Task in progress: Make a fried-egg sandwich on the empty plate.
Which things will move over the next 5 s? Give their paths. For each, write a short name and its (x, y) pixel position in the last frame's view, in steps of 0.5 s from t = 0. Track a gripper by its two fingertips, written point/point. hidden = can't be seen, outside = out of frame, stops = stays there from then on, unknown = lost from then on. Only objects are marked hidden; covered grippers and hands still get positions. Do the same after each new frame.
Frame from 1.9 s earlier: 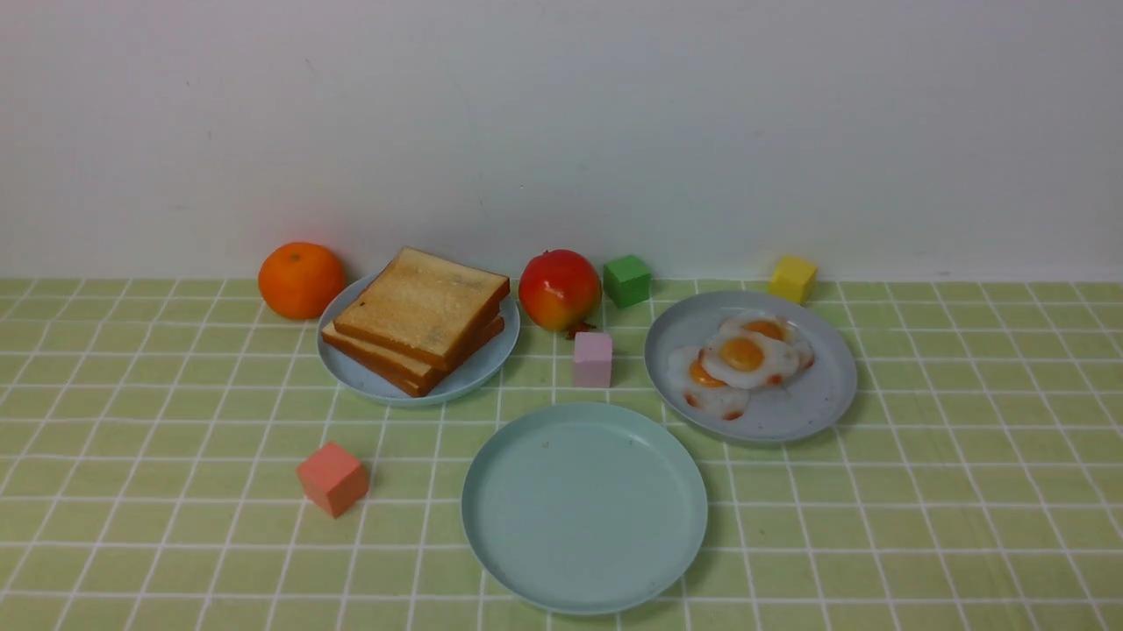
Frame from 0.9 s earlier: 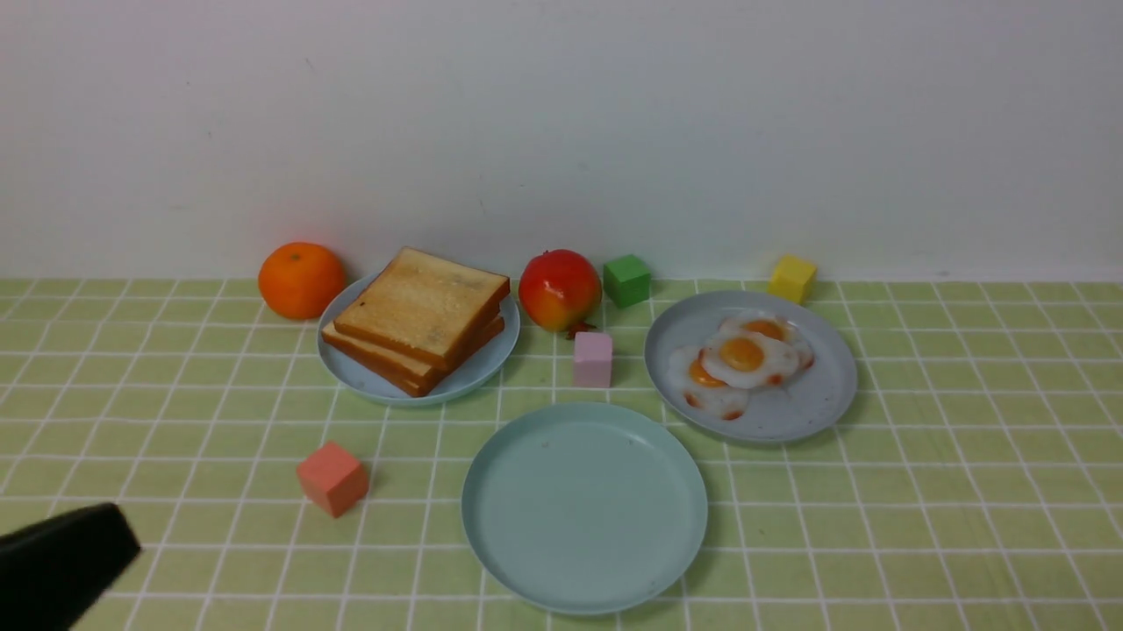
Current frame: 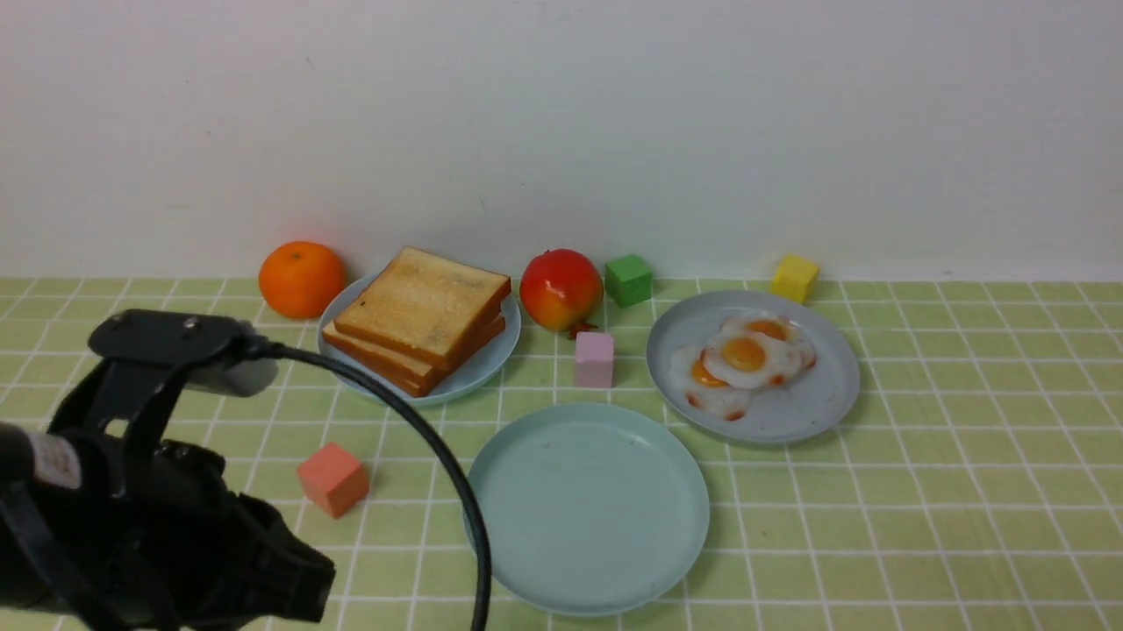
toast slice: (423, 307) (423, 307) (423, 307) (422, 305) (420, 298) (473, 330) (544, 418) (572, 474) (575, 492) (577, 503) (577, 503)
robot's left gripper: (309, 583)/(309, 583) (381, 420)/(381, 420) (436, 311)/(466, 320) (424, 328)/(471, 349) (455, 339)/(455, 340) (447, 285)/(448, 285) (577, 473)/(577, 474) (582, 505)/(594, 515) (584, 466)/(623, 493) (384, 404)/(384, 404) (108, 530)/(108, 530)
robot's right gripper: outside outside outside outside outside outside outside outside outside (951, 466)/(968, 466) (837, 384)/(878, 404)

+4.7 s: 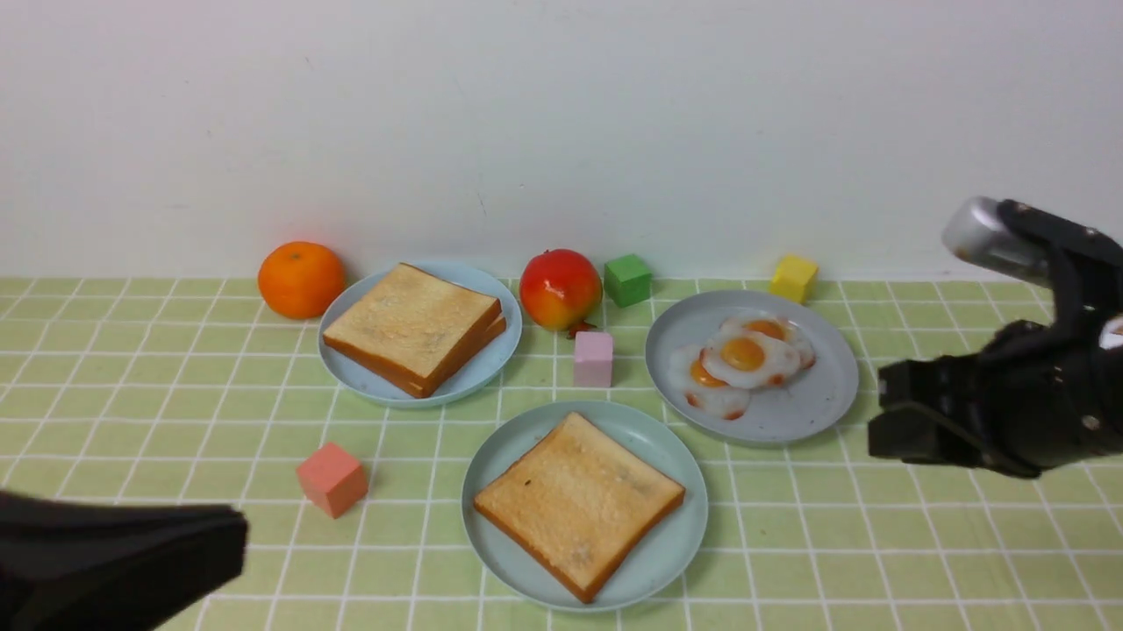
fried egg: (749, 358) (749, 358) (749, 358) (749, 358) (746, 356) (748, 327) (737, 312) (676, 382) (616, 452) (579, 494) (579, 494)
robot's left gripper: (240, 532)/(240, 532) (129, 511)/(129, 511) (172, 510)/(172, 510) (172, 511)/(172, 511) (172, 511)/(172, 511) (174, 513)/(174, 514) (174, 540)/(176, 543) (174, 561)/(177, 566) (173, 563)/(178, 568) (179, 595)/(184, 601) (395, 581)/(395, 581)
robot's right gripper: (872, 440)/(899, 445) (817, 365)/(852, 391) (769, 358)/(798, 385) (763, 359)/(789, 387) (760, 352)/(782, 378) (765, 361)/(774, 371) (787, 270)/(796, 279) (629, 463)/(640, 469) (601, 476)/(612, 482) (648, 424)/(695, 446) (991, 405)/(999, 404)

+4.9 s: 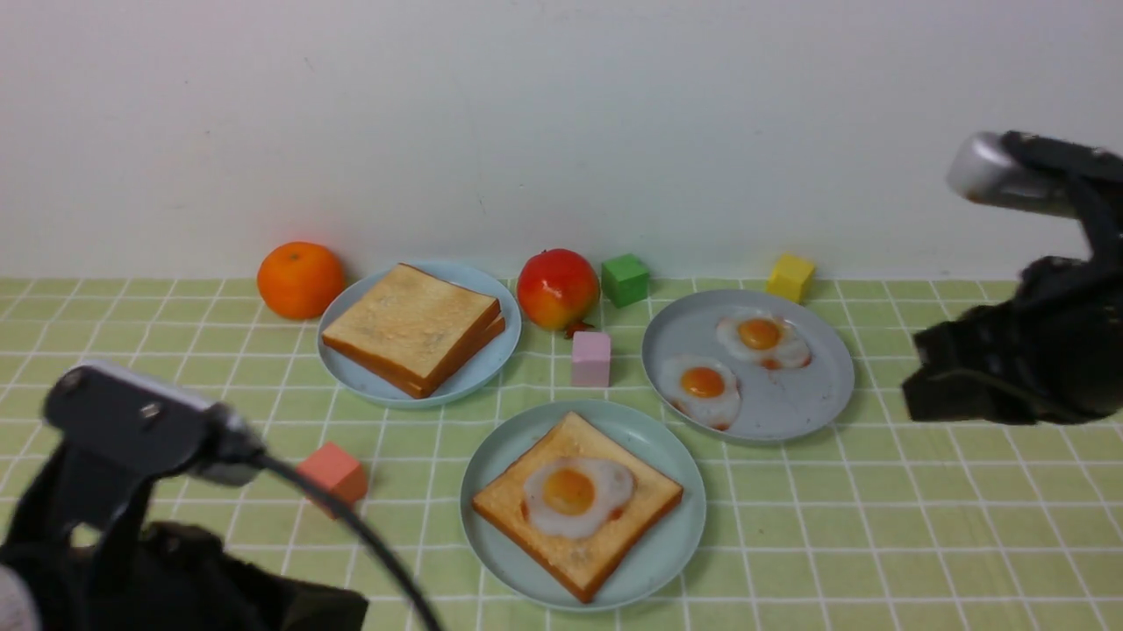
toast slice: (412, 324) (412, 324) (412, 324) (412, 324) (405, 316) (420, 331) (483, 401) (546, 471) (561, 485) stops
robot's left gripper: (335, 625)/(335, 625) (470, 384)/(470, 384) (456, 305)/(468, 309) (449, 309)/(493, 331) (464, 322)/(468, 324) (473, 252)/(477, 254) (613, 417)/(617, 421) (624, 457)/(627, 461) (636, 479)/(642, 484) (631, 476)/(664, 501) (624, 239)/(624, 239)
robot's right gripper: (897, 401)/(918, 400) outside outside outside outside outside outside stops

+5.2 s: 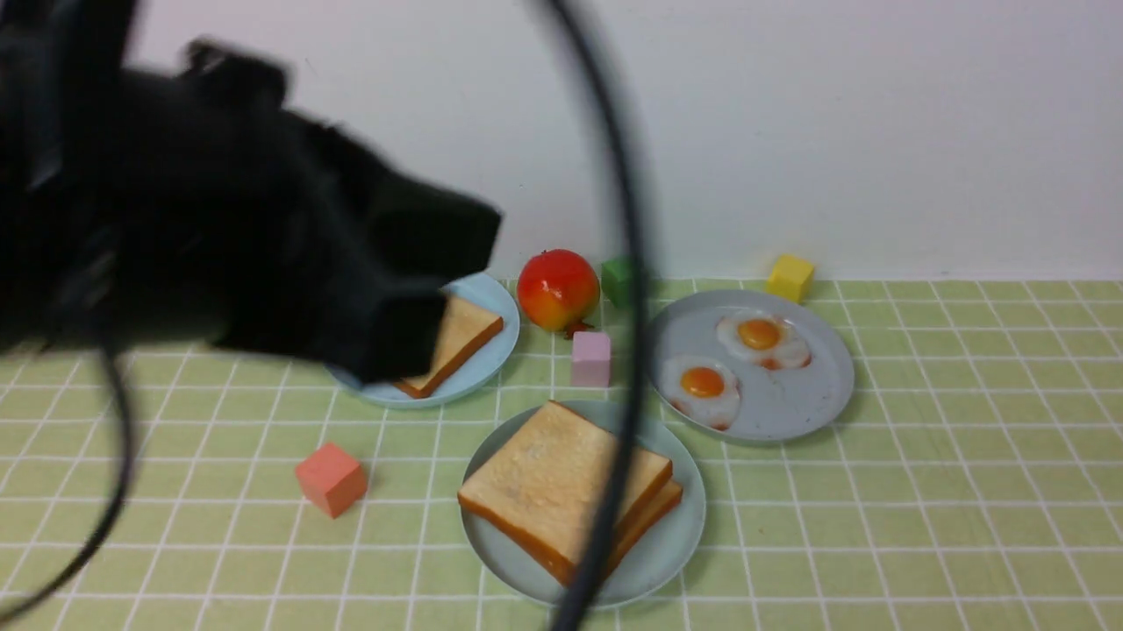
robot's left gripper: (478, 243)/(478, 243) (121, 572)/(121, 572) outside outside outside outside outside outside outside outside outside

